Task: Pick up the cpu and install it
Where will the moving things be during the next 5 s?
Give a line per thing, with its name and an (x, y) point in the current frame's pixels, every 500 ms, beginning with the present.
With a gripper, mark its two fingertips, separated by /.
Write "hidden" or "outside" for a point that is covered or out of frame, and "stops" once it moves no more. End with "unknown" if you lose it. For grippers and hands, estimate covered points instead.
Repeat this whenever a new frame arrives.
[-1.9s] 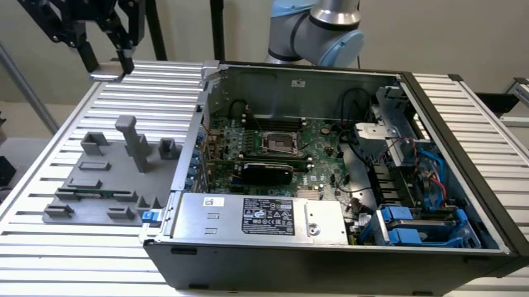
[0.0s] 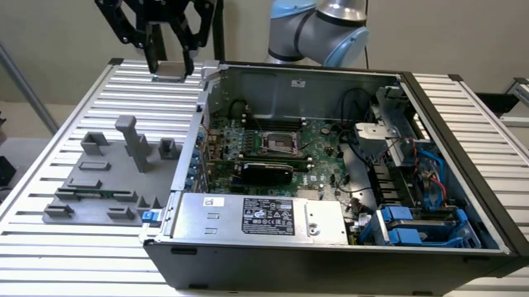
square silver CPU: (169, 71) (187, 72) (203, 73) (220, 76) (236, 78) (251, 80) (260, 81) (269, 81) (277, 82) (285, 82) (287, 84)
gripper: (191, 73)/(160, 72) (207, 74)/(176, 73) (222, 75)/(192, 74) (238, 79)/(209, 77) (253, 81)/(225, 80) (267, 82)/(239, 81) (279, 83)/(252, 82) (288, 84)/(262, 83) (295, 84)/(270, 83) (299, 84)/(275, 84) (300, 86)/(277, 86)

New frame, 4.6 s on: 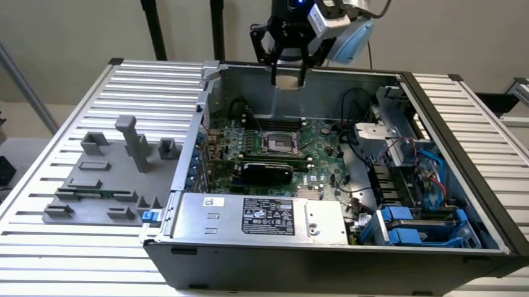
square silver CPU: (287, 83) (287, 84) (287, 86) (288, 87) (288, 87) (288, 87) (288, 87) (287, 88) (286, 90) (286, 92) (285, 94)
gripper: (299, 85)/(276, 84) (300, 87)/(277, 86) (300, 89)/(277, 88) (300, 89)/(277, 88) (300, 89)/(277, 88) (300, 89)/(277, 88) (300, 89)/(277, 88) (299, 91)/(276, 88) (299, 93)/(276, 89) (298, 96)/(276, 91) (297, 99)/(276, 93)

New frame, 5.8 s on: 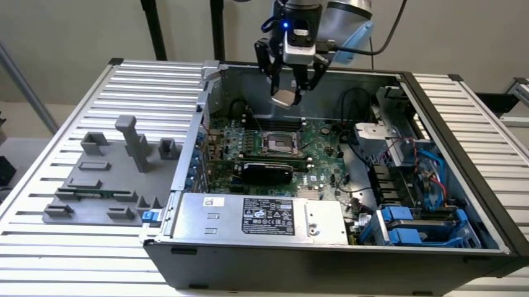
square silver CPU: (283, 98) (282, 101) (281, 103) (281, 105) (280, 107) (279, 109) (278, 112) (277, 115) (277, 118) (276, 120) (276, 123)
gripper: (296, 103)/(276, 96) (295, 106)/(276, 97) (294, 109)/(276, 99) (292, 111)/(277, 101) (291, 114)/(277, 103) (290, 117)/(277, 105) (289, 120)/(278, 107) (287, 122)/(278, 109) (286, 125)/(279, 112) (284, 128)/(279, 114) (283, 130)/(280, 117)

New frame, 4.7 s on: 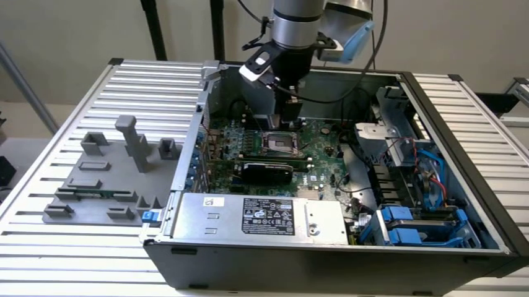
square silver CPU: (276, 121) (276, 123) (277, 125) (277, 127) (278, 129) (278, 131) (279, 133) (279, 135) (280, 137) stops
gripper: (284, 129)/(280, 115) (282, 131)/(280, 118) (281, 133)/(281, 120) (280, 135)/(281, 122) (280, 137)/(281, 124) (281, 139)/(281, 125) (281, 141)/(281, 128) (282, 143)/(281, 130) stops

